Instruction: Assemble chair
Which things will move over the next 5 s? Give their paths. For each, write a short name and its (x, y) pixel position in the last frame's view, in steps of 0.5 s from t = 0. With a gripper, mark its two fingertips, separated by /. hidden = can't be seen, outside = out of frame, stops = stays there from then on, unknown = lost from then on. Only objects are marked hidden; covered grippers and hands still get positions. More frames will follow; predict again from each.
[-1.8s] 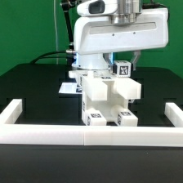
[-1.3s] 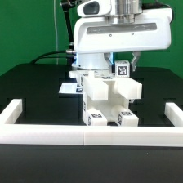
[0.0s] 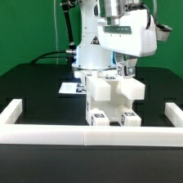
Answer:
white cube nut with markers: (126, 69) (127, 70) (128, 70) (128, 70) (128, 70) (129, 70) (130, 70) (130, 70) (131, 70) (132, 70) (133, 71)
white toy chair: (108, 96) (109, 96) (110, 96) (110, 96) (110, 96) (111, 96) (112, 96) (113, 96) (114, 96) stops
gripper: (123, 71)/(128, 73) (125, 71)/(130, 73) (122, 70)/(141, 73) (118, 71)/(145, 72) (116, 72)/(145, 70) (123, 72)/(136, 71) (123, 72)/(135, 72) (126, 72)/(136, 73) (128, 72)/(135, 73) (130, 71)/(135, 73) (128, 71)/(139, 74)

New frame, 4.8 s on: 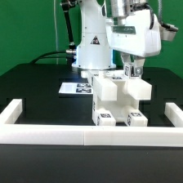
white cube nut with markers: (133, 71) (133, 71) (133, 71) (133, 71) (134, 71) (135, 71) (136, 71) (139, 70) (142, 71) (144, 71) (145, 71)
white toy chair: (115, 96) (115, 96) (115, 96) (115, 96) (115, 96) (116, 96) (119, 96) (122, 96) (125, 96) (127, 96) (127, 96)
gripper: (130, 71)/(135, 73) (124, 71)/(145, 74) (120, 71)/(148, 73) (119, 72)/(148, 71) (127, 72)/(140, 71) (128, 72)/(141, 71) (131, 71)/(143, 72) (135, 71)/(144, 72) (140, 71)/(146, 73) (143, 71)/(147, 73) (138, 70)/(154, 74)

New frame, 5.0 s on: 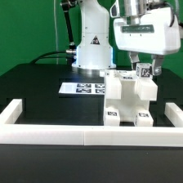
white toy chair: (127, 96) (127, 96) (127, 96) (127, 96) (127, 96) (128, 96) (129, 96) (130, 96) stops
gripper: (138, 70)/(154, 74) (133, 71)/(159, 72) (130, 72)/(161, 71) (132, 72)/(156, 71) (138, 72)/(151, 71) (138, 72)/(152, 72) (141, 71)/(152, 72) (144, 72)/(152, 73) (140, 71)/(159, 73) (135, 72)/(163, 72) (135, 73)/(166, 72)

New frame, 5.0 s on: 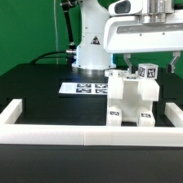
white cube nut with markers: (148, 71) (148, 71) (149, 72) (149, 71) (150, 71) (152, 72) stops
white toy chair: (131, 96) (131, 96) (132, 96) (132, 95) (135, 95) stops
gripper: (135, 73)/(166, 72) (136, 74)/(163, 71) (143, 73)/(156, 72) (142, 73)/(156, 72) (144, 72)/(157, 73) (141, 72)/(162, 73) (138, 58)/(166, 57) (135, 58)/(163, 57) (128, 53)/(156, 51) (130, 56)/(157, 54) (131, 55)/(157, 54)

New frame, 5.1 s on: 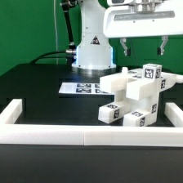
white cube nut with markers: (152, 72) (152, 72) (154, 72) (161, 72) (167, 71) (168, 71) (168, 71) (168, 71) (168, 70) (167, 70) (165, 69)
white toy chair: (136, 95) (136, 95) (137, 94) (142, 92) (146, 90) (147, 90) (147, 90) (147, 90) (146, 90) stops
gripper: (131, 55)/(157, 54) (130, 53)/(155, 52) (124, 61)/(148, 59) (121, 71)/(144, 70) (120, 70)/(143, 70) (123, 71)/(146, 70) (121, 71)/(144, 70) (117, 64)/(143, 63) (113, 61)/(140, 58) (107, 64)/(135, 62) (102, 68)/(129, 66)

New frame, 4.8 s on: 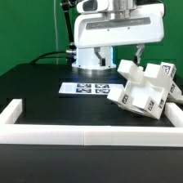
white cube nut with markers: (167, 70) (162, 69) (155, 71) (155, 71) (155, 71) (155, 71) (155, 71) (154, 71) (152, 72) stops
white toy chair: (146, 90) (144, 91) (139, 94) (140, 94) (140, 94) (140, 94) (140, 94) (139, 94) (138, 94) stops
gripper: (106, 65)/(133, 63) (99, 71)/(127, 69) (90, 76)/(118, 74) (85, 71)/(112, 69) (83, 70)/(108, 68) (84, 71)/(109, 70) (95, 76)/(120, 74) (106, 78)/(130, 77) (112, 80)/(137, 78) (111, 80)/(135, 78) (110, 79)/(135, 79)

